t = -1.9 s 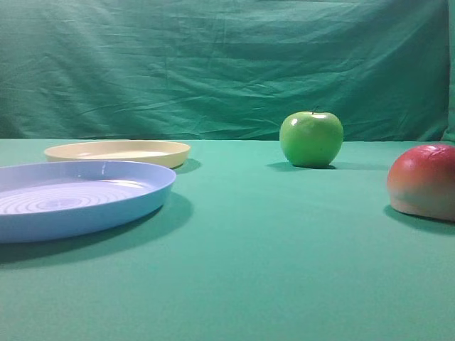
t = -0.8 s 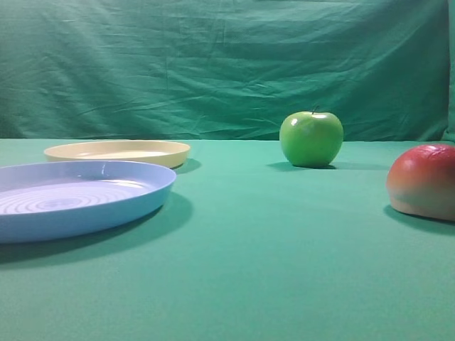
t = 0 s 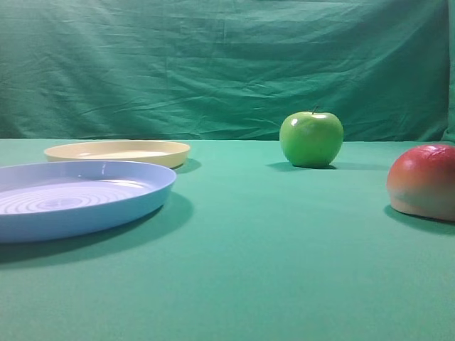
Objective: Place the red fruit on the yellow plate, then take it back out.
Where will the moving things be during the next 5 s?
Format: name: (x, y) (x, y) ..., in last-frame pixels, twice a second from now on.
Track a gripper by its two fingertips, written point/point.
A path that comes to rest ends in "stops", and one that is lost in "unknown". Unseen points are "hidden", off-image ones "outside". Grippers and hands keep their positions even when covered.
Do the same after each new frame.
red fruit: (431, 182) (431, 182) (431, 182) (431, 182) (432, 181) (375, 171) (279, 155) (183, 138) (136, 140) (133, 143) (133, 143)
black robot gripper: outside outside outside (401, 180)/(454, 167) (410, 193)/(453, 180) (359, 190)/(394, 177) (262, 169)/(297, 157) (166, 147)/(200, 137) (105, 139)/(164, 134) (129, 49)/(147, 52) outside

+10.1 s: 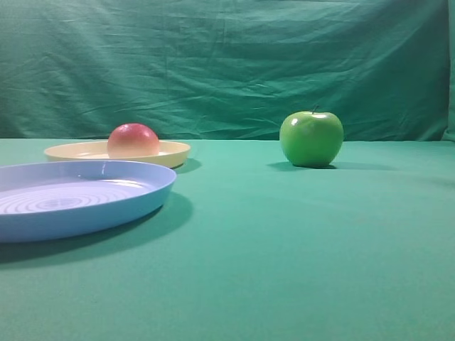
black robot gripper: outside outside outside (210, 24)/(235, 33) (145, 82)/(179, 88) (121, 128)/(168, 126) (107, 156)/(162, 148) outside outside outside outside

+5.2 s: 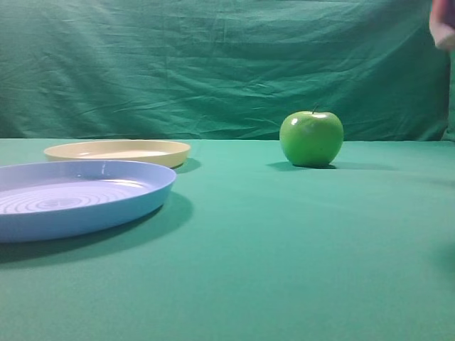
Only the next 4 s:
red fruit: (454, 16) (454, 114) (454, 183) stops
black robot gripper: outside outside (435, 189)/(454, 178) (428, 143)/(454, 135) outside outside outside outside outside

